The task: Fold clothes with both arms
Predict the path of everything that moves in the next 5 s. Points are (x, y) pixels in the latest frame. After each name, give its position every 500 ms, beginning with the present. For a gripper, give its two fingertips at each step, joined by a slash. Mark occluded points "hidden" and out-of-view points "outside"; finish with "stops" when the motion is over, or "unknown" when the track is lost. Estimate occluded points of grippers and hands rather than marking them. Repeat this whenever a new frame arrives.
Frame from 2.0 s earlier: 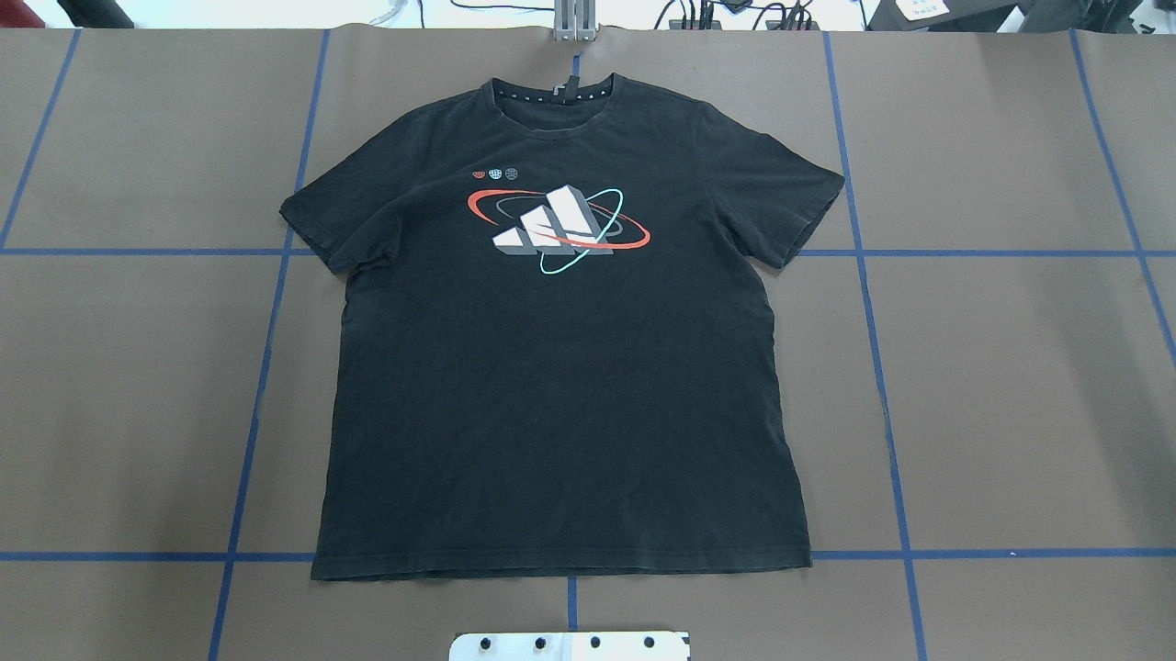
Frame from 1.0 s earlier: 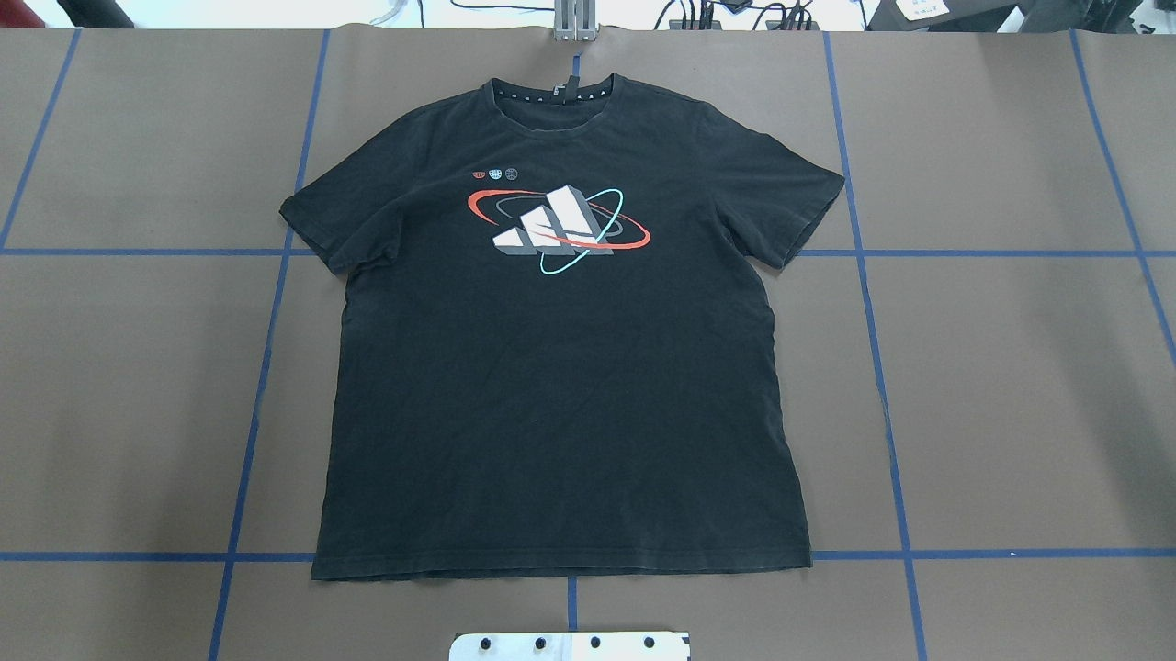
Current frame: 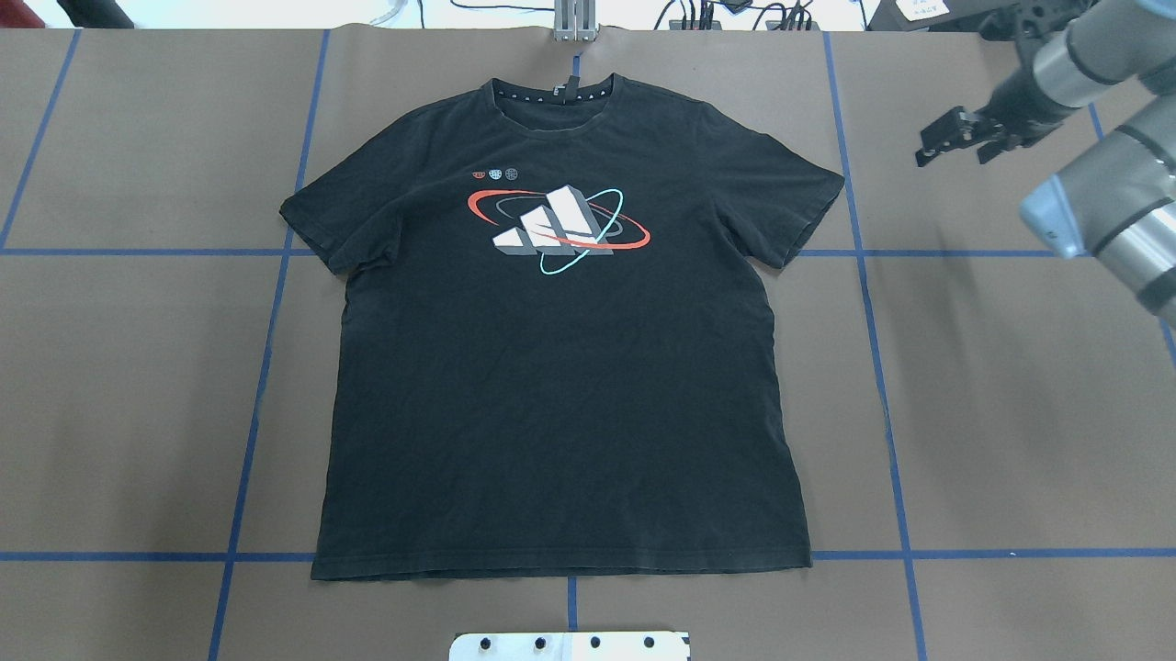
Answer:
robot's left gripper: outside outside outside outside outside outside outside outside outside outside/(24, 160) (178, 166)/(233, 177)
robot's right gripper: (920, 164)/(978, 161) (850, 157)/(905, 153) (822, 175)/(873, 168) (818, 183)/(861, 177) (821, 188)/(851, 184) (817, 173)/(817, 173) (737, 156)/(738, 156) (658, 176)/(659, 176) (651, 179)/(653, 180) (624, 186)/(675, 194) (677, 227)/(738, 235)

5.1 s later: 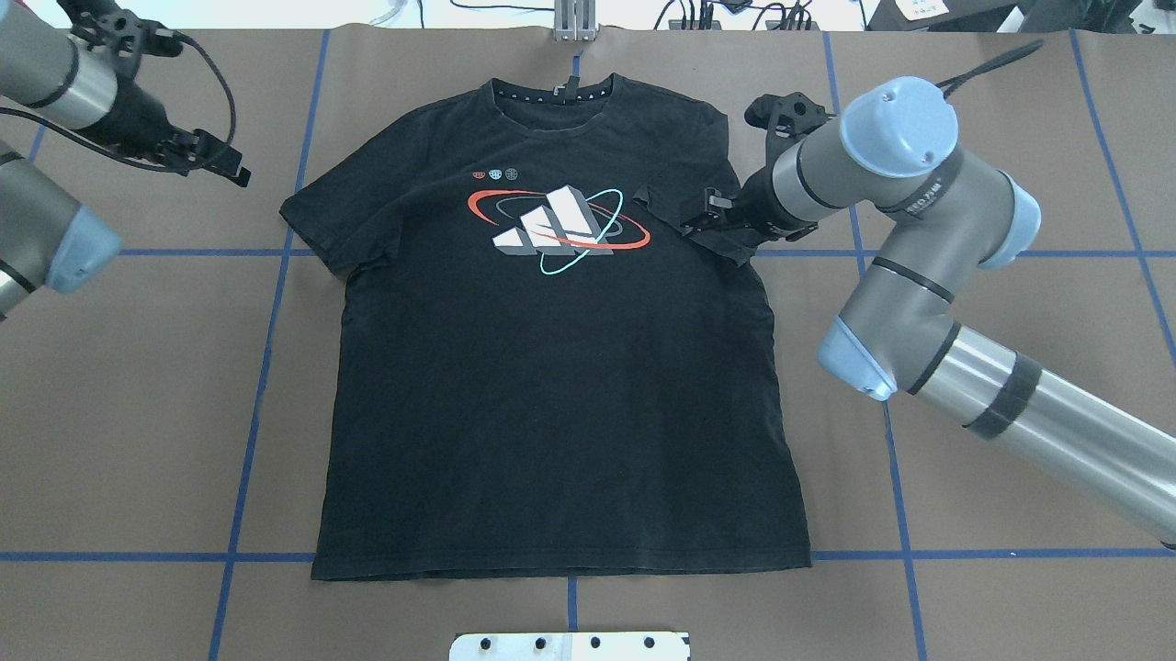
robot's left gripper: (194, 172)/(247, 183) (259, 192)/(298, 201) (272, 201)/(300, 208) (284, 210)/(293, 212) (301, 182)/(301, 182) (375, 141)/(375, 141) (437, 166)/(438, 166) (438, 173)/(457, 172) (394, 187)/(453, 186) (350, 227)/(412, 227) (335, 251)/(397, 246)
robot's right gripper: (687, 232)/(748, 240) (737, 257)/(799, 264) (740, 256)/(801, 263) (739, 255)/(801, 263) (740, 251)/(802, 260) (745, 249)/(807, 257) (747, 249)/(809, 257) (748, 246)/(810, 255) (732, 252)/(797, 275) (729, 396)/(789, 436) (777, 530)/(836, 563)

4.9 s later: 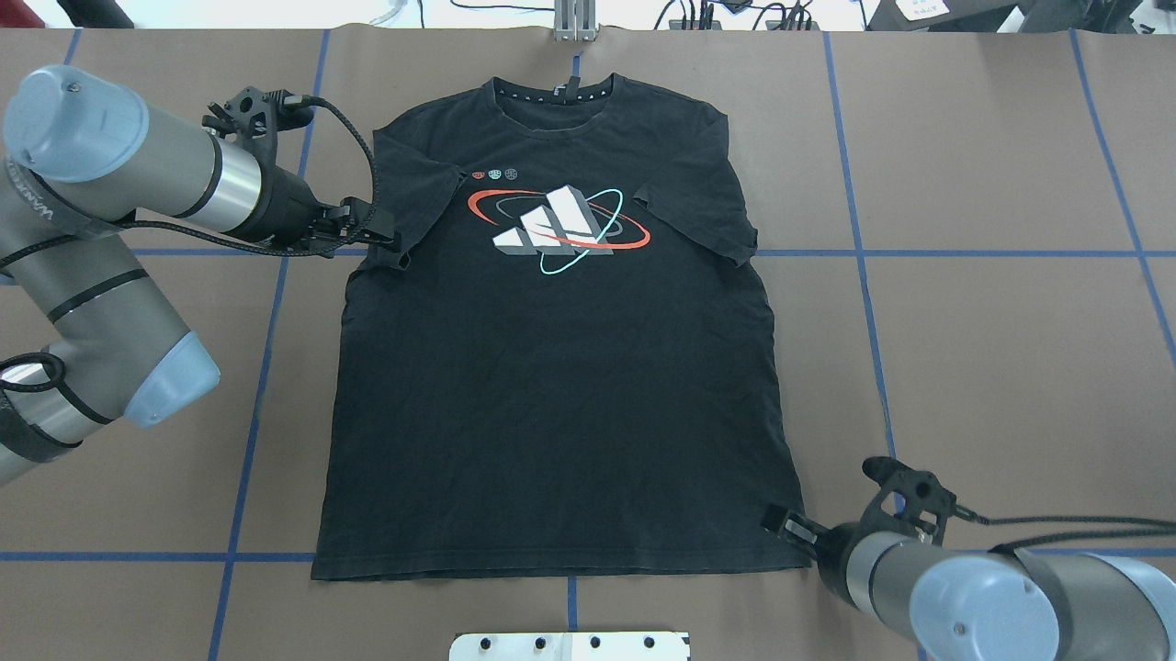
black printed T-shirt: (559, 343) (559, 343) (559, 343) (559, 343) (559, 343) (559, 343) (563, 346) (575, 357) stops
robot's left gripper: (336, 249)/(398, 244) (331, 256)/(393, 249) (325, 260)/(387, 253) (325, 261)/(387, 254) (324, 261)/(386, 255) (328, 266)/(389, 259) (343, 319)/(406, 313) (315, 428)/(380, 415) (325, 527)/(393, 507) (308, 576)/(374, 555) (310, 588)/(367, 571)
robot's right gripper: (772, 517)/(831, 552) (796, 554)/(848, 582) (791, 556)/(835, 580) (792, 559)/(829, 578) (807, 562)/(811, 565) (815, 548)/(815, 548) (830, 568)/(830, 568) (837, 594)/(837, 594) stops

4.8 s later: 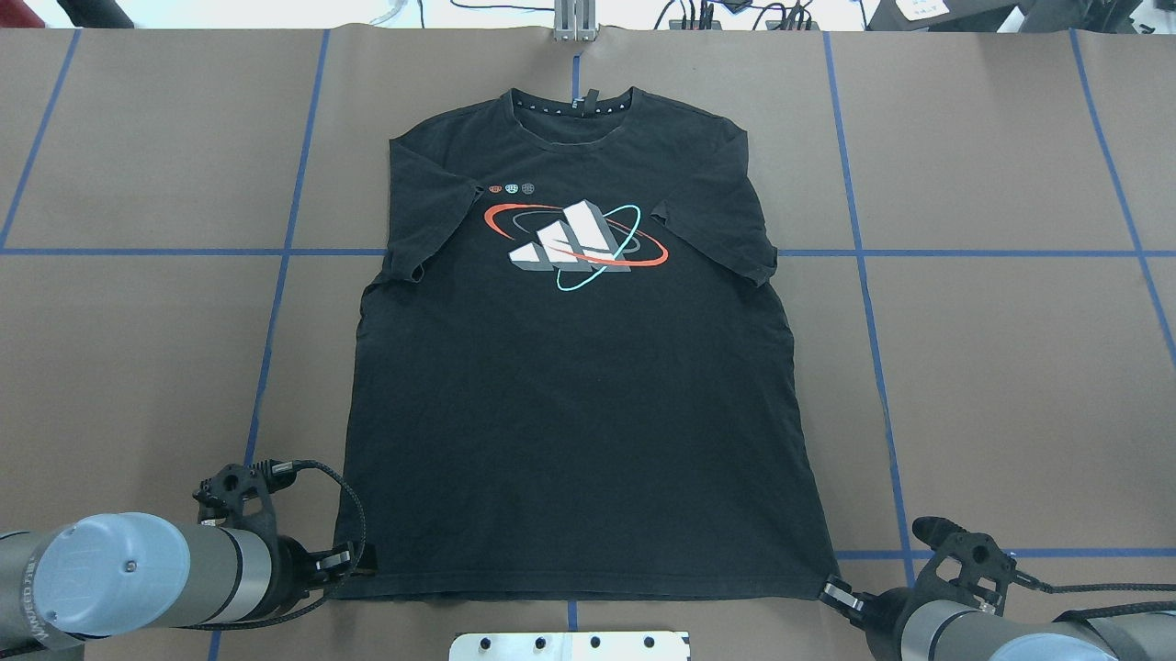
black printed T-shirt: (579, 362) (579, 362) (579, 362) (579, 362) (579, 362) (578, 376) (577, 394) (578, 382) (574, 326) (569, 287) (566, 272)
robot's left gripper: (309, 586)/(371, 567) (309, 590)/(362, 574) (311, 591)/(354, 578) (311, 597)/(347, 587) (329, 595)/(331, 594) (306, 598)/(307, 598) (287, 612)/(288, 611) (293, 582)/(293, 582) (305, 405)/(305, 405) (286, 281)/(287, 281) (309, 213)/(309, 213)
robot's right gripper: (839, 602)/(840, 602) (839, 602)/(840, 602) (840, 601)/(841, 601) (840, 601)/(841, 601) (841, 601)/(841, 601) (840, 604)/(840, 604) (868, 630)/(869, 630) (881, 579)/(881, 579) (827, 421)/(827, 421) (835, 308)/(836, 309) (824, 220)/(825, 220)

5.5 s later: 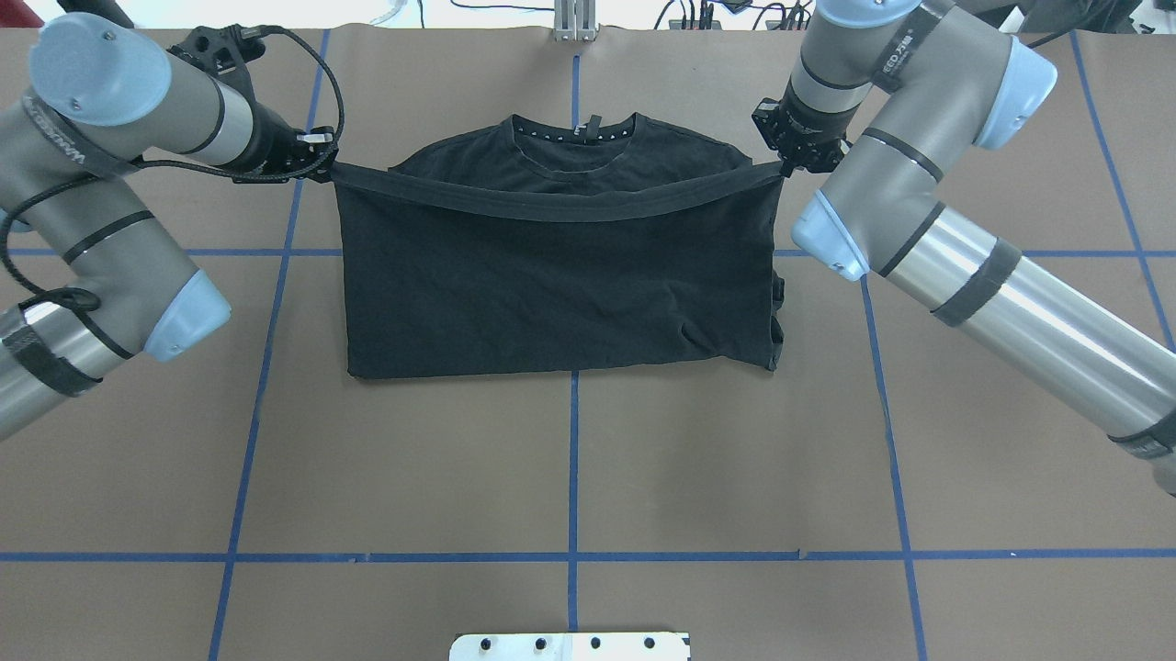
robot's left gripper: (326, 175)/(326, 175) (333, 163)/(333, 163) (334, 157)/(337, 156) (324, 149)/(341, 144) (318, 144)/(338, 138) (306, 149)/(326, 143) (304, 147)/(324, 141) (300, 150)/(320, 144) (294, 154)/(315, 148) (287, 153)/(308, 147) (285, 153)/(305, 147)
robot's right gripper: (787, 172)/(787, 173) (777, 171)/(777, 171) (764, 163)/(765, 163) (743, 134)/(766, 147) (741, 220)/(780, 248) (752, 314)/(794, 343) (740, 351)/(779, 375) (738, 362)/(771, 382) (738, 357)/(770, 374) (740, 351)/(767, 365) (751, 354)/(757, 357)

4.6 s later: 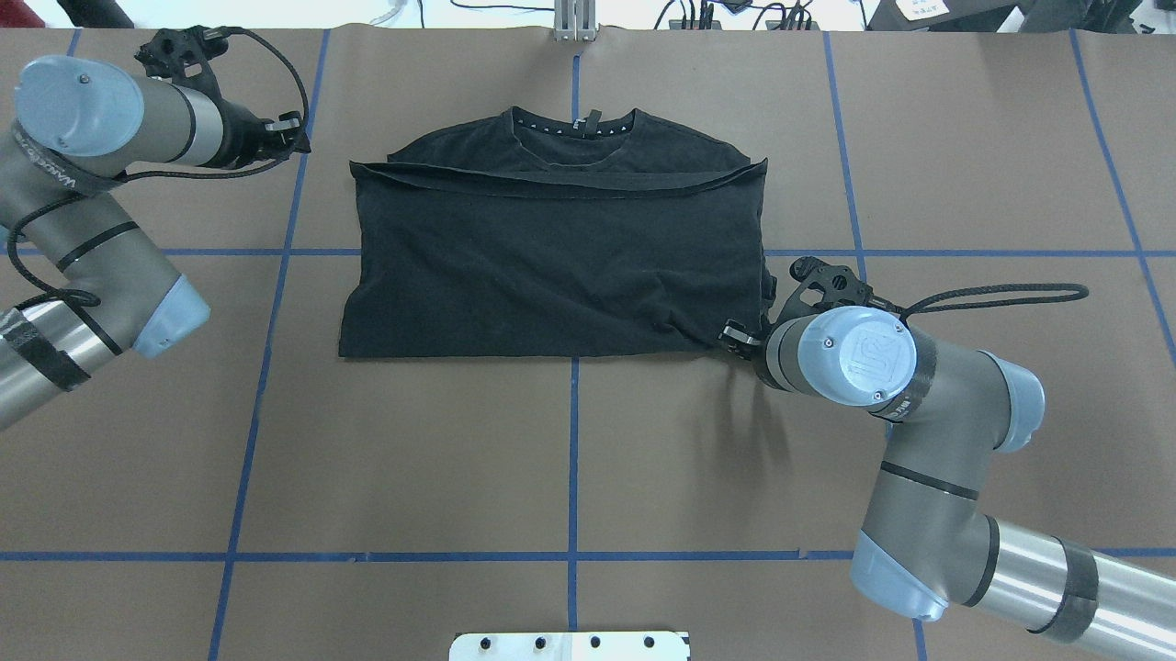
black printed T-shirt: (560, 244) (560, 244) (561, 245) (573, 256) (612, 304) (666, 396) (684, 430) stops
robot's left gripper: (286, 153)/(307, 146) (285, 153)/(305, 147) (284, 151)/(305, 145) (285, 149)/(305, 143) (283, 146)/(304, 140) (295, 152)/(316, 145) (341, 202)/(363, 192) (379, 306)/(407, 289) (403, 392)/(433, 376) (412, 414)/(440, 400) (408, 400)/(435, 386)
robot's right gripper: (741, 351)/(766, 364) (754, 354)/(754, 354) (759, 347)/(759, 347) (784, 360)/(784, 360) (801, 477)/(801, 477) outside outside (768, 484)/(822, 539) (778, 340)/(834, 402) (786, 304)/(841, 360) (787, 302)/(843, 357)

